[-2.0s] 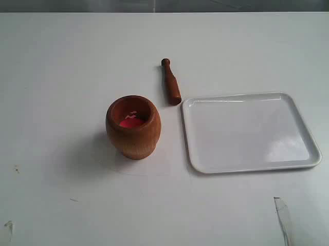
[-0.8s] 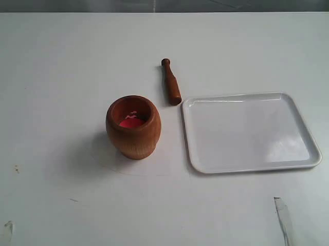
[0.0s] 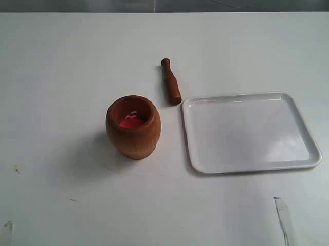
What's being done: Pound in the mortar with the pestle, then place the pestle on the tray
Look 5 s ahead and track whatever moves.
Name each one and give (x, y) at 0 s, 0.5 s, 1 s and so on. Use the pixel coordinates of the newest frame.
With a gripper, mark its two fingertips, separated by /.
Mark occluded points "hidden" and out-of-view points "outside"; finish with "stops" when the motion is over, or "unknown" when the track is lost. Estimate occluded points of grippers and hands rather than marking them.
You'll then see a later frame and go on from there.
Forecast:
brown wooden pestle: (171, 83) (171, 83) (171, 83) (171, 83) (171, 83) (175, 82) (182, 80) (174, 55) hidden (148, 45) (122, 72)
robot's right gripper: outside (251, 8)/(251, 8) (205, 17)/(205, 17) (174, 52)/(191, 44) (161, 67)/(178, 57) (159, 67)/(176, 58) (166, 74)/(172, 70) outside outside outside (84, 65)/(93, 53)

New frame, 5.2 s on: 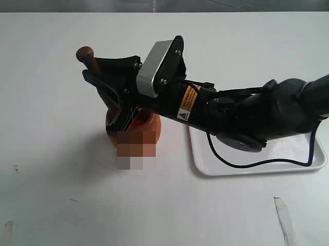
brown wooden pestle: (105, 89) (118, 100) (117, 85) (117, 93) (117, 97) (117, 97) (118, 97) (116, 86) (116, 92) (134, 67) (256, 107)
robot's right gripper: (84, 72)/(93, 61) (103, 89)/(111, 79) (102, 71)/(111, 61) (91, 44)/(101, 34) (94, 52)/(103, 41) (103, 88)/(111, 80) (98, 67)/(107, 57) (86, 46)/(95, 34) (100, 94)/(107, 84) (99, 48)/(108, 34) (246, 100)/(255, 88)

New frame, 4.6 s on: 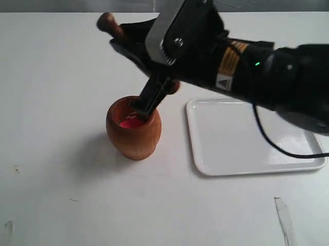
brown wooden pestle: (141, 56) (285, 120) (267, 124) (251, 131) (243, 147) (242, 155) (242, 161) stops
robot's right gripper: (121, 40)/(130, 26) (248, 109)/(255, 96) (247, 146)/(249, 135) (230, 142)/(231, 122) (282, 75)/(286, 70) outside outside outside outside (328, 144)/(328, 144) outside

